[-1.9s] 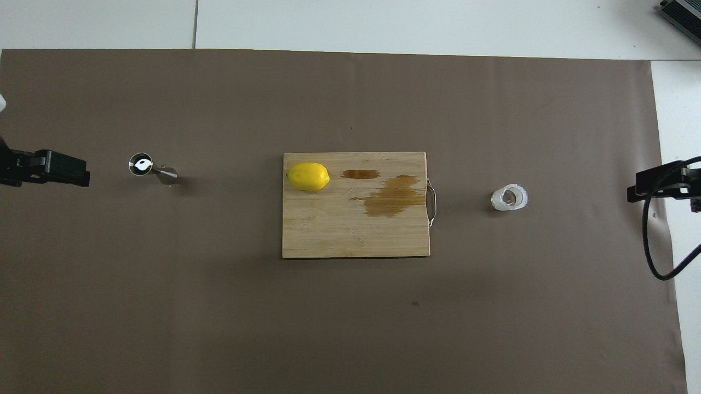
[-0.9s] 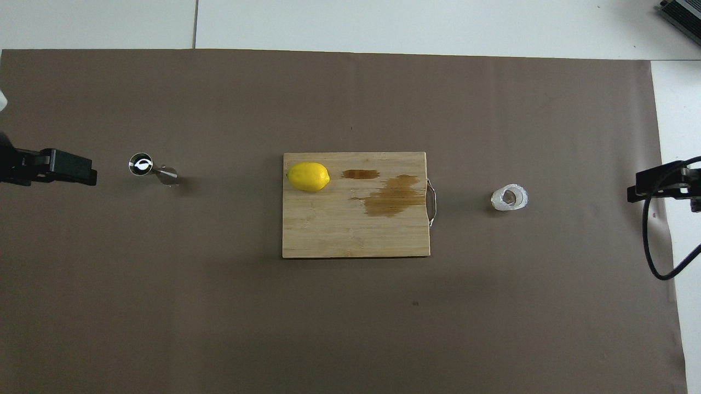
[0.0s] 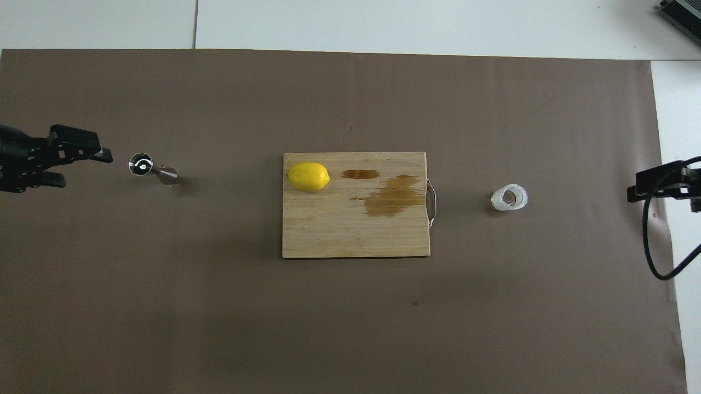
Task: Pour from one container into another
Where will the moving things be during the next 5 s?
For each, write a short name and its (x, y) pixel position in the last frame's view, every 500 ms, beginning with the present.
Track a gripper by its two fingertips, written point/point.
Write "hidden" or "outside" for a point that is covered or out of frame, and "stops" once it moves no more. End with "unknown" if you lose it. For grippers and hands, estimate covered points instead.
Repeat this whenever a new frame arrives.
robot's left gripper: (105, 156)/(61, 179) (102, 141)/(85, 187) (95, 142)/(102, 188) (104, 148)/(115, 188) (125, 157)/(136, 195) (134, 157)/(147, 195) (135, 155)/(149, 193) (135, 152)/(151, 189) (138, 148)/(155, 185) (137, 148)/(154, 185) (145, 155)/(154, 174)

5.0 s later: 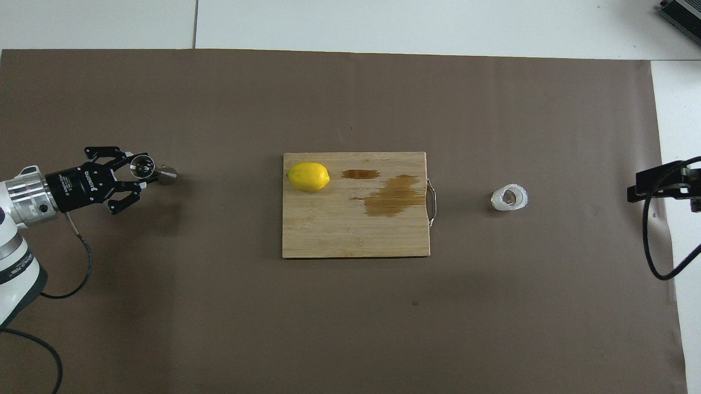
steel jigger: (154, 171) (154, 168) (185, 162) (240, 159) (313, 167) (362, 183) (387, 185) (392, 188) stops
robot's left gripper: (145, 155)/(154, 174) (145, 152)/(154, 172) (173, 142)/(181, 164) (236, 140)/(243, 163) (314, 147)/(326, 167) (362, 173)/(375, 191) (387, 170)/(399, 189) (390, 174)/(401, 193) stops

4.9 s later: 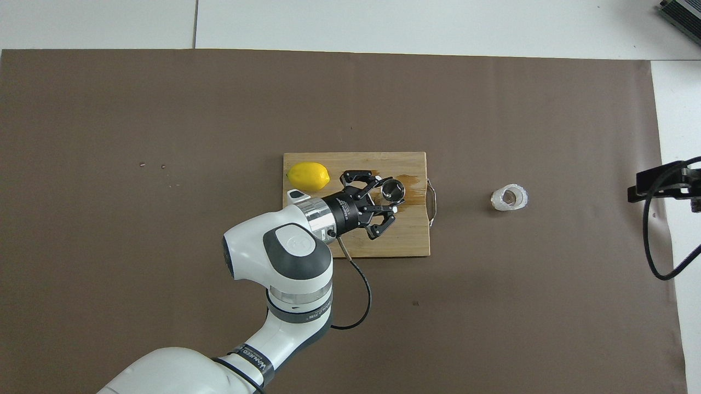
robot's left gripper: (389, 176)/(400, 197) (381, 169)/(401, 206) (374, 164)/(393, 202) (369, 180)/(385, 219) (356, 186)/(365, 227) (330, 185)/(332, 227) (298, 195)/(287, 235) (245, 189)/(222, 226) (174, 171)/(140, 202) (130, 163)/(84, 183) (90, 177)/(33, 185)
robot's right gripper: (693, 204)/(633, 195) (687, 208)/(628, 199) (675, 180)/(623, 195) (642, 183)/(615, 221) (599, 181)/(592, 223) (548, 171)/(549, 211) (514, 177)/(516, 214) (503, 179)/(505, 215) (502, 179)/(503, 215) (494, 184)/(496, 211) (493, 186)/(494, 205)

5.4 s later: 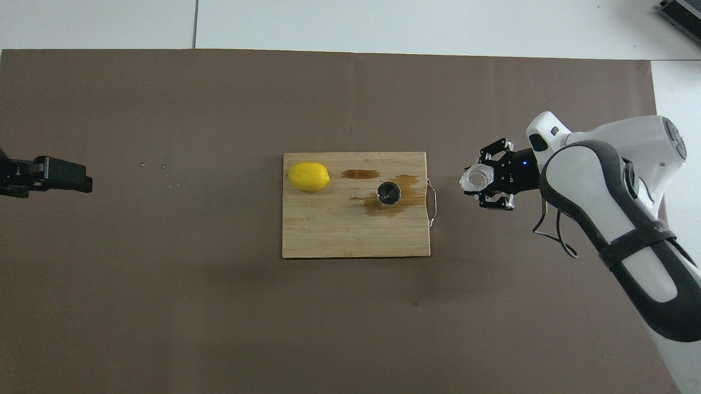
small clear glass: (476, 178) (434, 177) (425, 178) (415, 181) (407, 184) hidden hidden hidden (421, 181) stops
robot's right gripper: (468, 172)/(467, 192) (429, 169)/(428, 191) (420, 169)/(419, 191) (413, 172)/(413, 194) (413, 168)/(414, 191) (418, 163)/(420, 185) (411, 166)/(414, 189) stops

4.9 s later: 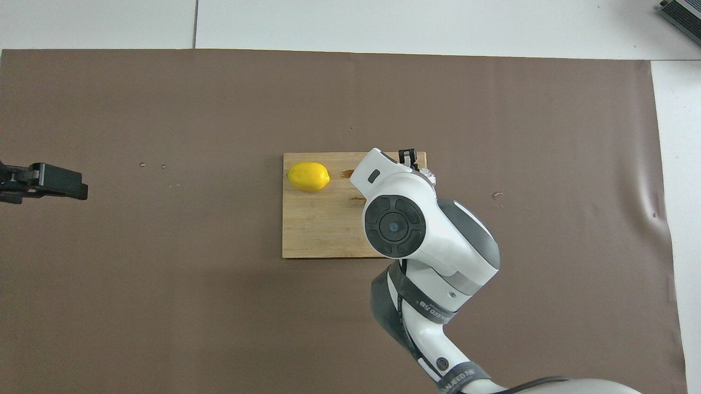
small clear glass: (418, 182) hidden hidden (482, 156) (498, 166) (506, 191) (503, 198) (505, 196) stops
robot's right gripper: (412, 168)/(414, 190) (418, 167)/(417, 190) (412, 171)/(408, 193) (468, 148)/(465, 171) (498, 164)/(496, 185) (498, 185)/(496, 205) (494, 186)/(492, 205) (498, 175)/(495, 209) (496, 175)/(492, 213) (520, 173)/(510, 213) (565, 182)/(538, 216)

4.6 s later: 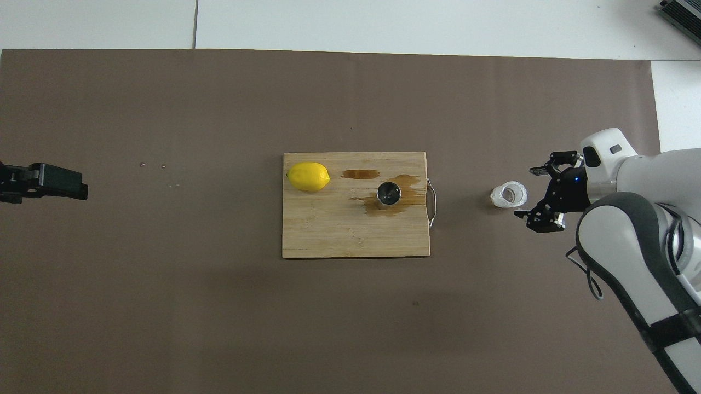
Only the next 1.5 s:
robot's right gripper: (532, 172)/(518, 212) (577, 185)/(546, 215) (624, 208)/(572, 212) (675, 205)/(619, 200)

